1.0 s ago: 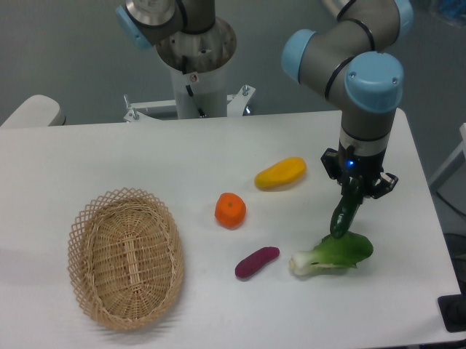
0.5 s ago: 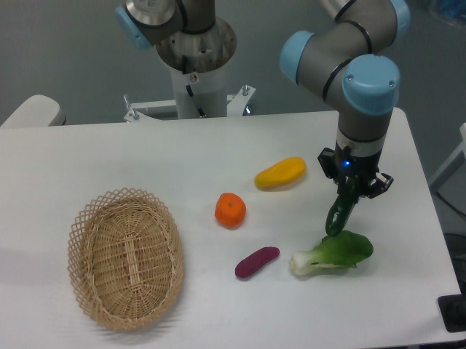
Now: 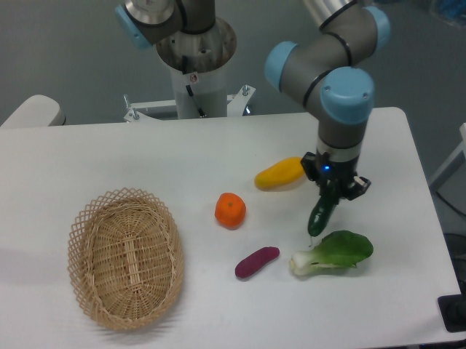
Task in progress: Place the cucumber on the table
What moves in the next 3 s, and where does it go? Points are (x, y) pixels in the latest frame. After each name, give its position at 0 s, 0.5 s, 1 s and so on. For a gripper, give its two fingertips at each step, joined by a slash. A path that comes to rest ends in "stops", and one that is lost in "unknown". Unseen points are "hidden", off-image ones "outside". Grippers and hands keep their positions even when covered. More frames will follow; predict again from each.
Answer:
dark green cucumber: (325, 206) (283, 212) (263, 216) stops
gripper: (339, 200)/(328, 195) (293, 203)/(282, 199) (273, 209)/(263, 202) (273, 213)/(259, 202) (296, 218)/(262, 197) (333, 222)/(290, 205) (389, 193)/(348, 170)

